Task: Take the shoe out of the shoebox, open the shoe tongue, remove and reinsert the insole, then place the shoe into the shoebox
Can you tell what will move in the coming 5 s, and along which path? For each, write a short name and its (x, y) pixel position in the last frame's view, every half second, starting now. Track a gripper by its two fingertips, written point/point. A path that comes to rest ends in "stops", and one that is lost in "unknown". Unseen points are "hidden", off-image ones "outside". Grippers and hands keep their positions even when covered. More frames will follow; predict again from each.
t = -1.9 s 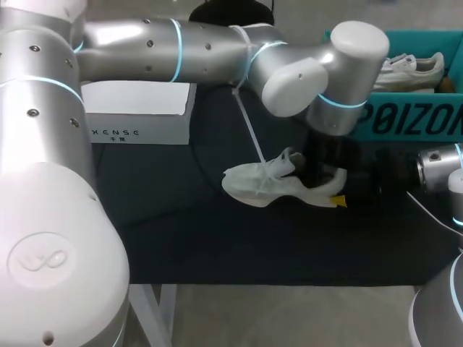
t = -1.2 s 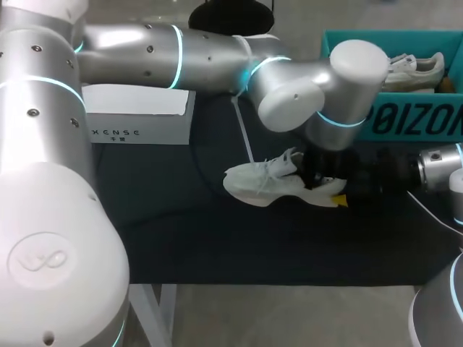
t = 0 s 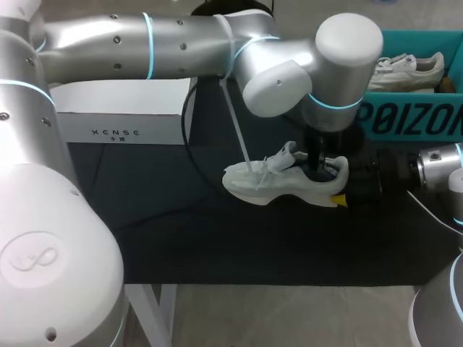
blue and black insole: (288, 179) (288, 176) (296, 170) (314, 169) (318, 168) (318, 168) (318, 169) (317, 169) (317, 169) (318, 167) (329, 165)
robot's left gripper: (312, 166)/(312, 166) (304, 161)/(304, 162) (305, 156)/(305, 156) (327, 170)/(327, 170) (330, 169)/(330, 169) (327, 171)/(327, 173) (327, 169)/(327, 178) (324, 166)/(325, 177) (327, 163)/(329, 182) (323, 165)/(324, 173) (327, 163)/(327, 165)

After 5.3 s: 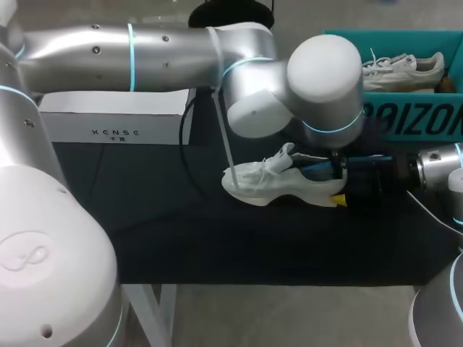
blue and black insole: (337, 163) (409, 140) (415, 81) (359, 75) (302, 69) (257, 62) (257, 53) (257, 43) stops
robot's left gripper: (340, 162)/(341, 163) (412, 135)/(411, 136) (416, 74)/(416, 75) (324, 57)/(324, 58) (258, 60)/(258, 61) (251, 46)/(251, 46) (250, 27)/(249, 27) stops
robot's right gripper: (331, 199)/(330, 176) (331, 199)/(330, 176) (331, 199)/(330, 176) (331, 199)/(330, 176) (331, 199)/(330, 176) (331, 199)/(330, 176) (331, 199)/(330, 176) (337, 199)/(338, 173) (361, 189)/(366, 161) (373, 176)/(378, 145) (378, 175)/(379, 143)

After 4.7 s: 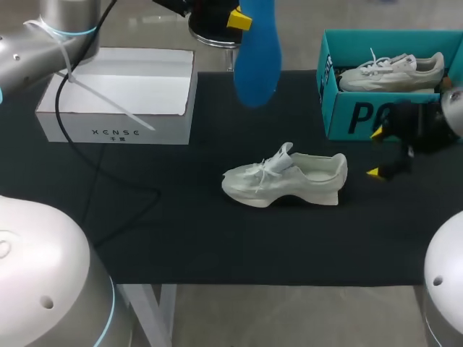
white sneaker: (285, 179) (285, 179) (285, 179) (285, 179) (285, 179) (285, 179) (285, 179) (285, 179) (291, 174) (301, 168) (315, 158)
robot's right gripper: (371, 174)/(374, 142) (393, 185)/(394, 153) (394, 180)/(392, 146) (352, 158)/(351, 127) (324, 158)/(324, 129) (320, 165)/(319, 138) (318, 172)/(316, 148) (319, 171)/(319, 165) (320, 160)/(319, 159) (335, 149)/(335, 147) (342, 146)/(342, 144)

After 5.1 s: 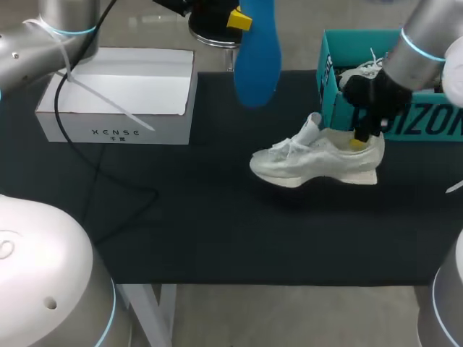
white sneaker: (318, 155) (344, 166) (339, 155) (335, 163) (330, 172) (328, 179) stops
robot's right gripper: (354, 145)/(355, 144) (383, 167)/(385, 165) (376, 168)/(379, 167) (366, 188)/(369, 188) (363, 189)/(366, 189) (357, 200)/(359, 201) (350, 205)/(353, 205) (340, 180)/(368, 187) (373, 163)/(410, 174) (411, 136)/(443, 158) (434, 123)/(451, 157)

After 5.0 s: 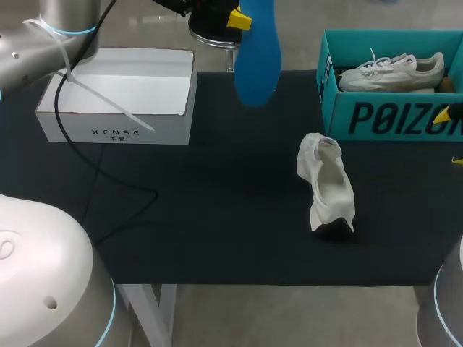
blue and black insole: (258, 40) (258, 40) (258, 40) (258, 40) (258, 40) (276, 34) (323, 16) (366, 27) (383, 74) (379, 94) (355, 121)
robot's left gripper: (250, 24)/(250, 25) (250, 24)/(250, 25) (250, 24)/(250, 25) (250, 24)/(250, 25) (250, 24)/(250, 25) (251, 25)/(251, 26) (323, 7)/(323, 8) (358, 20)/(357, 22) (383, 77)/(383, 79) (376, 94)/(376, 96) (338, 118)/(337, 120)
robot's right gripper: (434, 123)/(451, 157) (423, 118)/(422, 157) (385, 125)/(385, 163) (344, 120)/(346, 157) (324, 118)/(328, 156) stops

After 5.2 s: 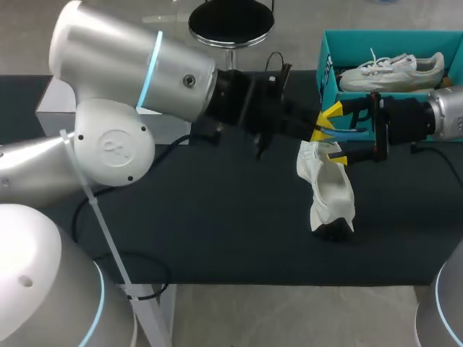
blue and black insole: (343, 132) (339, 141) (334, 150) (335, 151) (338, 149) stops
robot's left gripper: (330, 133)/(330, 134) (331, 152)/(330, 154) (328, 152)/(327, 153) (324, 149)/(323, 151) (330, 148)/(330, 149) (335, 145)/(335, 147) (335, 129)/(322, 154) (285, 96)/(256, 129) (272, 53)/(235, 79) (281, 53)/(239, 67) (284, 53)/(241, 61)
robot's right gripper: (323, 118)/(327, 155) (323, 118)/(327, 155) (323, 118)/(327, 155) (323, 118)/(327, 155) (324, 127)/(326, 147) (325, 136)/(325, 138) stops

